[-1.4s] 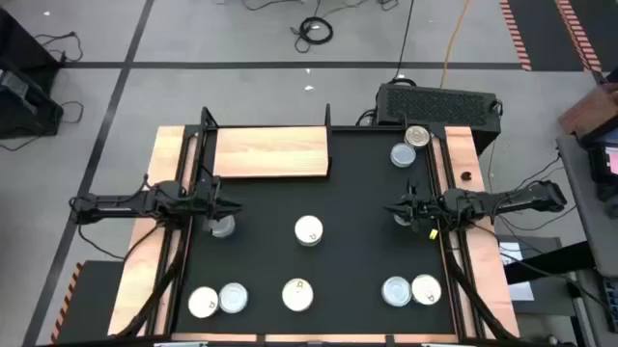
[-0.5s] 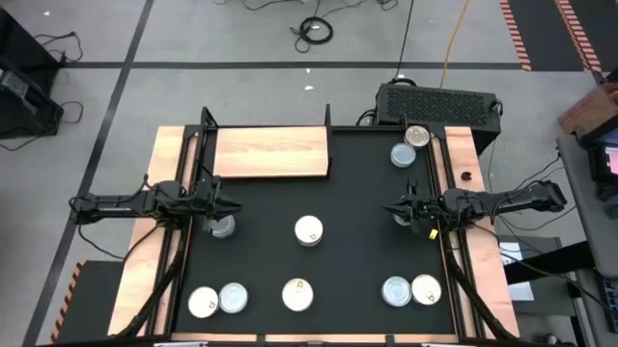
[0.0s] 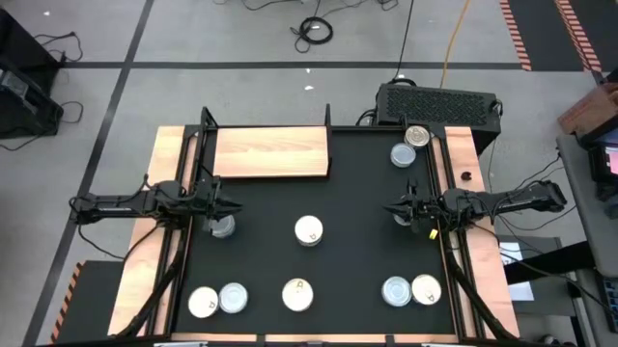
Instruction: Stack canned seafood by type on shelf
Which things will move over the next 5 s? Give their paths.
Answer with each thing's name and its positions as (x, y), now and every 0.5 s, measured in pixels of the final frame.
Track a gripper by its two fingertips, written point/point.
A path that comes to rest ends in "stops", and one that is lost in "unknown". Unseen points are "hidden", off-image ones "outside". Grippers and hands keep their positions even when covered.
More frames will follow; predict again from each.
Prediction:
left gripper: (242, 205)/(242, 208) (242, 205)/(242, 208) (242, 205)/(242, 208) (242, 205)/(242, 208) (242, 204)/(242, 207) (243, 198)/(243, 201) (242, 191)/(242, 194) (257, 198)/(257, 200) (274, 198)/(274, 201) (278, 199)/(278, 202) (279, 200)/(279, 202)
right gripper: (383, 206)/(383, 209) (383, 206)/(383, 209) (383, 206)/(383, 209) (383, 206)/(383, 209) (384, 200)/(384, 203) (386, 194)/(386, 197) (380, 189)/(380, 195) (344, 196)/(348, 211) (318, 212)/(325, 233) (311, 217)/(317, 237) (309, 218)/(315, 238)

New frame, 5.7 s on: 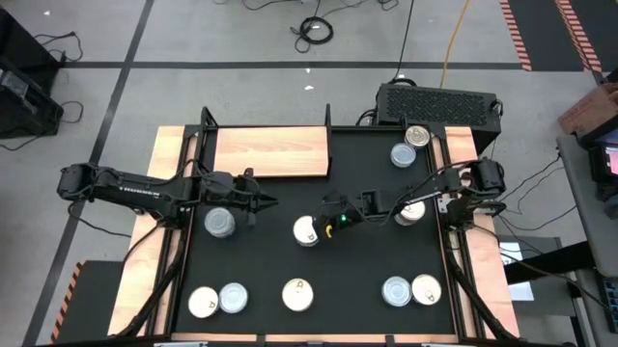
gold pull-tab can: (306, 230) (306, 228) (306, 225) (306, 223) (306, 223) (306, 220) (306, 220) (306, 217) (305, 213) (302, 205) (301, 193)
left gripper: (279, 200)/(279, 203) (282, 203)/(282, 206) (286, 205)/(285, 209) (289, 207)/(288, 211) (291, 219)/(285, 234) (301, 223)/(296, 230) (302, 223)/(297, 229) (302, 225)/(299, 229) (301, 222)/(298, 225) (298, 215)/(296, 218) (297, 201)/(295, 205)
right gripper: (311, 219)/(316, 238) (311, 215)/(316, 235) (311, 212)/(316, 231) (311, 208)/(316, 227) (311, 208)/(316, 227) (311, 207)/(316, 227) (311, 207)/(316, 227) (310, 204)/(315, 223) (309, 200)/(314, 220) (307, 194)/(312, 213) (306, 183)/(311, 202)

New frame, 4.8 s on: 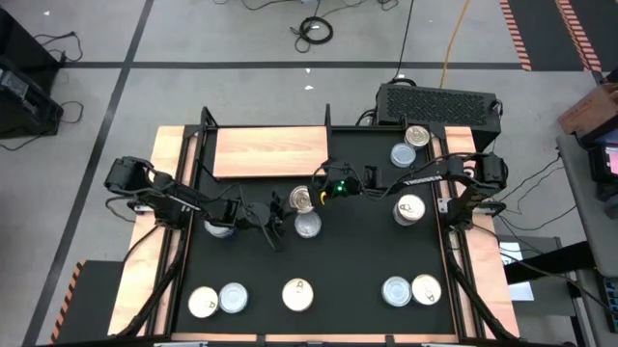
gold pull-tab can: (301, 200) (300, 184) (298, 181) (299, 186) stops
left gripper: (297, 209)/(295, 213) (295, 190)/(294, 194) (294, 167)/(295, 186) (284, 157)/(280, 181) (270, 177)/(269, 187) (291, 194)/(287, 203) (300, 211)/(294, 223) (300, 216)/(295, 227) stops
right gripper: (306, 189)/(312, 208) (306, 174)/(310, 194) (297, 173)/(300, 193) (292, 178)/(297, 196) (295, 200)/(301, 212) (301, 210)/(308, 225) (305, 215)/(312, 233) stops

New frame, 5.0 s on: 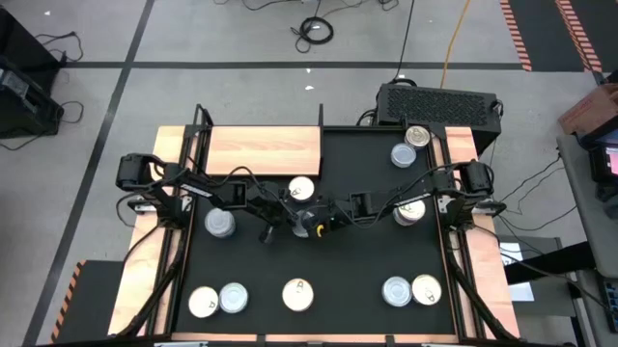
silver can: (303, 224) (298, 224) (292, 224) (291, 224) (291, 222) (290, 217) stops
left gripper: (298, 216)/(293, 228) (289, 214)/(284, 224) (280, 212)/(275, 220) (281, 213)/(276, 220) (288, 215)/(283, 222) (285, 210)/(280, 216) (279, 212)/(275, 216) stops
right gripper: (301, 216)/(308, 234) (300, 216)/(306, 234) (298, 217)/(303, 233) (298, 216)/(303, 233) (299, 214)/(304, 232) (299, 212)/(304, 230) (299, 213)/(304, 230) (297, 212)/(302, 229) (294, 213)/(298, 229) (292, 214)/(295, 229) (289, 215)/(292, 229)

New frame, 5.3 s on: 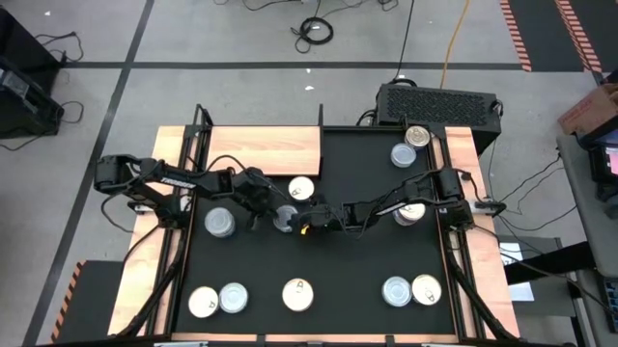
silver can: (286, 219) (285, 220) (280, 219) (271, 217) (253, 190) (248, 163) (252, 150) (259, 147) stops
left gripper: (279, 213)/(275, 218) (278, 217)/(274, 221) (272, 210)/(269, 214) (263, 196)/(261, 200) (242, 168)/(243, 179) (234, 160)/(234, 170) stops
right gripper: (288, 215)/(292, 229) (287, 214)/(291, 229) (282, 212)/(285, 226) (275, 211)/(277, 220) (259, 183)/(258, 192) (250, 156)/(251, 170) (251, 143)/(253, 160) (256, 139)/(257, 157) stops

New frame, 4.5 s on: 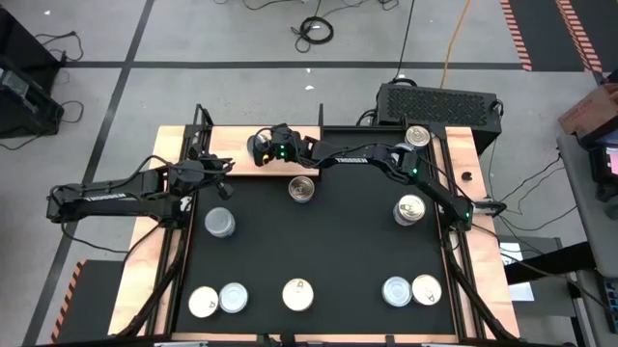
left gripper: (236, 162)/(233, 170) (236, 162)/(233, 170) (236, 162)/(233, 170) (236, 162)/(233, 170) (238, 163)/(234, 170) (238, 163)/(234, 170) (244, 165)/(240, 172) (259, 163)/(253, 173) (274, 149)/(262, 160) (280, 143)/(266, 154) (282, 138)/(268, 149)
right gripper: (256, 139)/(257, 157) (256, 138)/(257, 159) (256, 136)/(255, 162) (257, 136)/(252, 168) (257, 140)/(253, 176) (258, 143)/(256, 182) (272, 153)/(273, 192) (307, 182)/(312, 213) (335, 193)/(344, 207) (341, 189)/(348, 198) (340, 187)/(348, 197)

